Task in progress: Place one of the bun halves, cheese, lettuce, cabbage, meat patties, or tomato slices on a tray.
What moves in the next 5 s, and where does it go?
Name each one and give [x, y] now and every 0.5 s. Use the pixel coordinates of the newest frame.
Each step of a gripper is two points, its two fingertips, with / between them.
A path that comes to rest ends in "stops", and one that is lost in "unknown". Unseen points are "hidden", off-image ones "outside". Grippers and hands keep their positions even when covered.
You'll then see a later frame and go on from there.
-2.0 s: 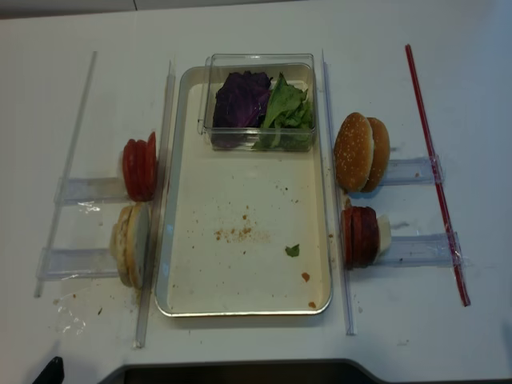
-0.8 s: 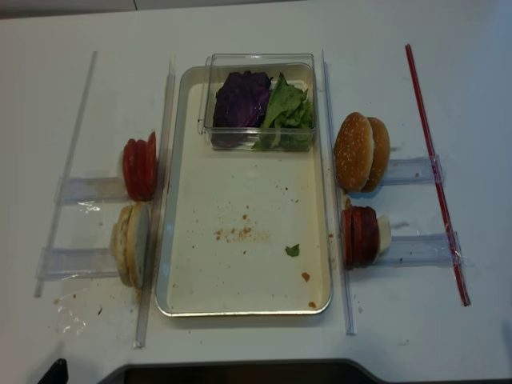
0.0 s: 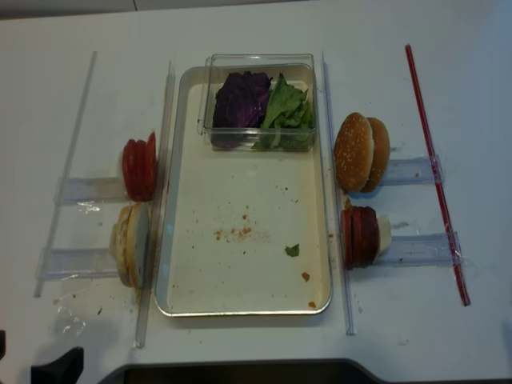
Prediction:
black robot gripper: [82, 350]/[78, 351] [92, 266]/[87, 276] [110, 212]/[104, 223] [135, 231]/[124, 235] [164, 249]/[139, 246] [171, 241]/[132, 236] [174, 243]/[130, 236] [169, 243]/[126, 237] [162, 241]/[126, 235] [154, 238]/[128, 234] [146, 235]/[130, 232]

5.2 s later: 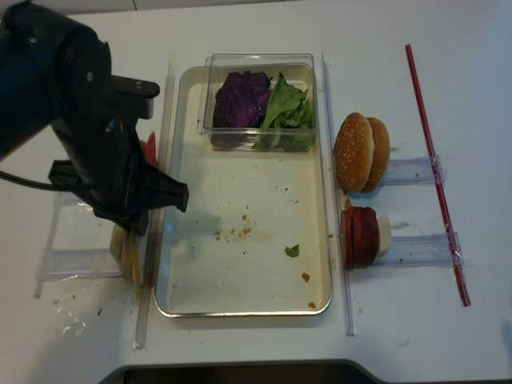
pale flat bun half: [138, 246] [138, 246] [138, 246] [138, 245] [137, 242] [139, 238] [154, 238] [207, 244] [240, 228] [250, 220] [256, 219]
black robot gripper: [144, 234]/[130, 231] [144, 234]/[130, 231] [144, 234]/[130, 231] [143, 233]/[130, 231] [140, 230]/[127, 228] [140, 227]/[128, 225] [153, 227]/[141, 226] [204, 232]/[193, 234] [235, 212]/[225, 215] [243, 204]/[233, 208] [245, 204]/[234, 209]

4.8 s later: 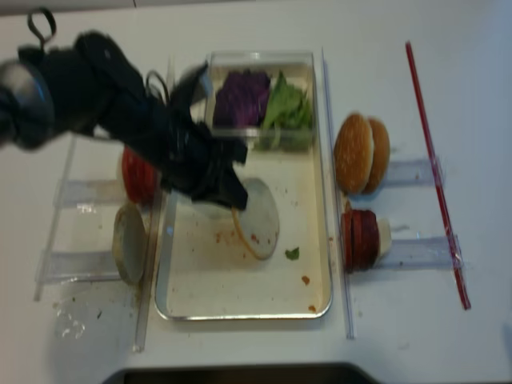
black robot gripper: [246, 204]/[236, 208] [244, 204]/[229, 210] [243, 207]/[223, 213] [226, 184]/[200, 188] [207, 166]/[177, 165] [173, 150]/[139, 145] [117, 171]/[80, 170] [71, 212]/[33, 229] [35, 270]/[17, 313] [16, 347]/[4, 380] [33, 354]/[26, 362]

